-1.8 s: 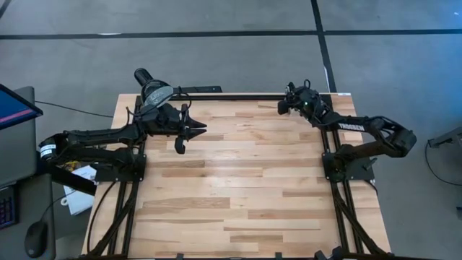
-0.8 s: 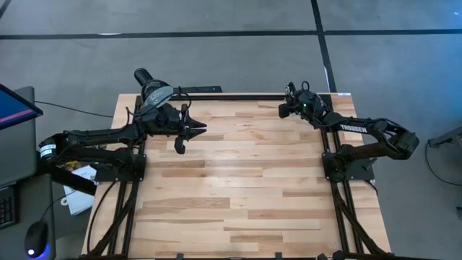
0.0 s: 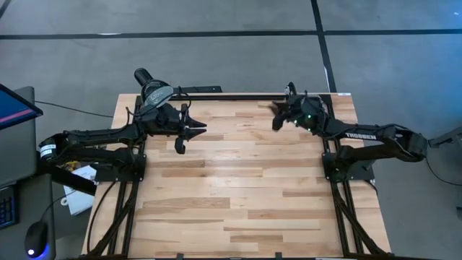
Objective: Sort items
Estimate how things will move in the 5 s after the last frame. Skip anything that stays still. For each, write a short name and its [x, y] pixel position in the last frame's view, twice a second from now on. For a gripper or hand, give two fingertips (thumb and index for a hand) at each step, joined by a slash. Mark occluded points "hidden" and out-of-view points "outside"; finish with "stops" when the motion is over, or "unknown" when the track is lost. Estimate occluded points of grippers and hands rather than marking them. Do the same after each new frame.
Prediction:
robot's left gripper: [207, 126]/[206, 130] [209, 122]/[209, 125] [211, 125]/[211, 125] [195, 131]/[195, 131] [185, 140]/[185, 140] [185, 146]/[185, 146] [177, 149]/[177, 149] [178, 153]/[178, 153] [176, 159]/[176, 159] [179, 160]/[179, 160] [179, 157]/[179, 157]
robot's right gripper: [270, 105]/[273, 102] [250, 131]/[250, 126] [256, 131]/[256, 130] [271, 128]/[271, 128] [278, 137]/[278, 137] [284, 143]/[284, 143] [290, 143]/[290, 143] [289, 145]/[289, 145] [289, 148]/[289, 148] stops

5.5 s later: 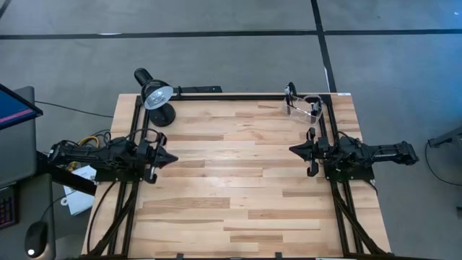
human hand: outside outside outside outside outside [9, 254]/[18, 232] [17, 249]/[27, 229] stops

